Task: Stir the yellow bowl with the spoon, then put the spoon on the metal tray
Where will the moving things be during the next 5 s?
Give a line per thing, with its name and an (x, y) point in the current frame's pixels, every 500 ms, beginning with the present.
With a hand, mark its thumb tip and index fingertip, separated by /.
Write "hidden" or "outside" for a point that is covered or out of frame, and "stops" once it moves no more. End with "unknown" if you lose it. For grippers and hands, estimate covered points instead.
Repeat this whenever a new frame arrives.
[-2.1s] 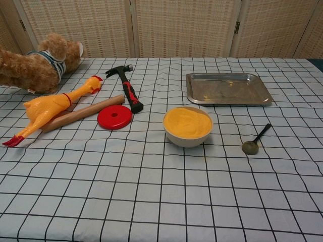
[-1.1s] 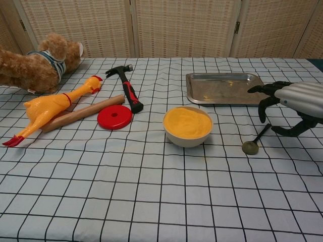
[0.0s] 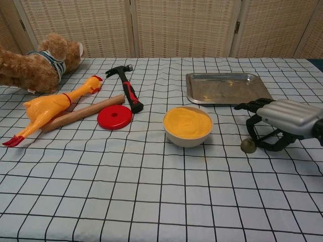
dark metal spoon: (259, 141) (261, 133) (236, 97) (200, 109) (193, 116) stops
silver and black robot hand: (257, 143)/(255, 140) (261, 136)/(258, 132) (235, 100)/(233, 97) (199, 112)/(197, 109) (207, 109)/(201, 103) (228, 104)/(223, 97) (226, 109)/(221, 101) (218, 110)/(215, 103) (218, 110)/(215, 103) (216, 110)/(215, 106) (215, 111)/(216, 107)

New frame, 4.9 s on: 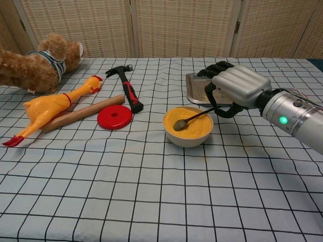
dark metal spoon: (193, 118) (193, 117) (195, 105) (197, 104) (199, 105) (199, 102) (201, 106) (208, 99) (211, 112) (203, 108) (206, 108)
silver and black robot hand: (216, 111)/(216, 107) (215, 110)/(216, 107) (219, 98)/(219, 95) (219, 95)/(219, 91) (221, 97)/(221, 93) (223, 92)/(223, 89) (223, 98)/(223, 94) (232, 89)/(233, 86) (235, 101)/(235, 98) (225, 97)/(225, 94) (229, 98)/(229, 94)

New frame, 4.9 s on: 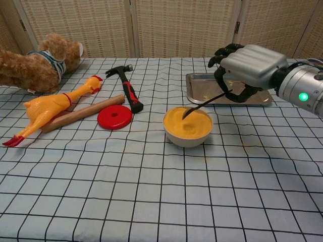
dark metal spoon: (203, 104) (210, 117) (201, 112) (197, 102) (197, 103) (203, 108) (204, 102) (216, 85) (228, 83) (223, 96) (223, 96)
silver and black robot hand: (227, 95)/(227, 91) (234, 107)/(233, 103) (222, 102)/(222, 98) (219, 95)/(219, 91) (218, 95)/(218, 92) (226, 99)/(226, 95) (227, 94)/(228, 91) (239, 81)/(239, 78) (251, 78)/(250, 70) (259, 80)/(248, 52) (291, 78)/(277, 40)

